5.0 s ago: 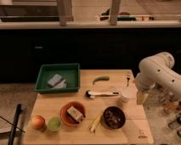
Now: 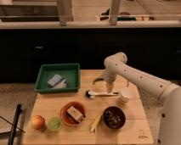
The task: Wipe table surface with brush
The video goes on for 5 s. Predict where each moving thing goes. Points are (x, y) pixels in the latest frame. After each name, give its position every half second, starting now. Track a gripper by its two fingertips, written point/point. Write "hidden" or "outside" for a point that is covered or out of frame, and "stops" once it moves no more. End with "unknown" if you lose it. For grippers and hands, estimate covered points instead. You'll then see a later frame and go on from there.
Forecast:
robot's right gripper: (108, 94)/(100, 79) (108, 92)/(100, 78) (108, 91)/(100, 77) (108, 91)/(100, 78) (108, 94)/(101, 80) (109, 98)/(102, 84) (109, 100)/(104, 86) (107, 99)/(104, 90) (105, 95)/(105, 94) (105, 94)/(104, 94) (106, 93)/(105, 92)

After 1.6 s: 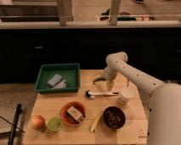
robot's right gripper: (108, 92)/(101, 79) (109, 94)/(101, 81) (109, 98)/(102, 84) (109, 101)/(104, 87) (107, 99)/(104, 91) (105, 95)/(105, 94) (105, 94)/(105, 93) (106, 92)/(105, 92) (106, 91)/(105, 91) (104, 91)/(104, 90) (104, 92)/(103, 91)

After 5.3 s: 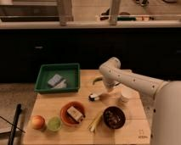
white dish brush with black bristles: (103, 92) (101, 89) (99, 89) (101, 93) (107, 91) (101, 88) (97, 91) (101, 91) (107, 88) (107, 89) (105, 92)
robot's right gripper: (108, 92)/(107, 91) (110, 88)/(109, 87) (102, 88)/(101, 87) (105, 92)/(105, 91) (112, 90)/(112, 89) (108, 86)/(107, 86) (101, 90)/(100, 90) (109, 93)/(108, 92) (115, 90)/(115, 89) (108, 87)/(107, 86) (105, 91)/(104, 90)

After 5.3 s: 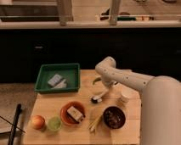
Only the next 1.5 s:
white dish brush with black bristles: (104, 93) (103, 92) (103, 90) (103, 88)
robot's right gripper: (108, 93)/(108, 92) (115, 91)/(114, 90) (113, 88)/(112, 87) (107, 89)/(106, 88)

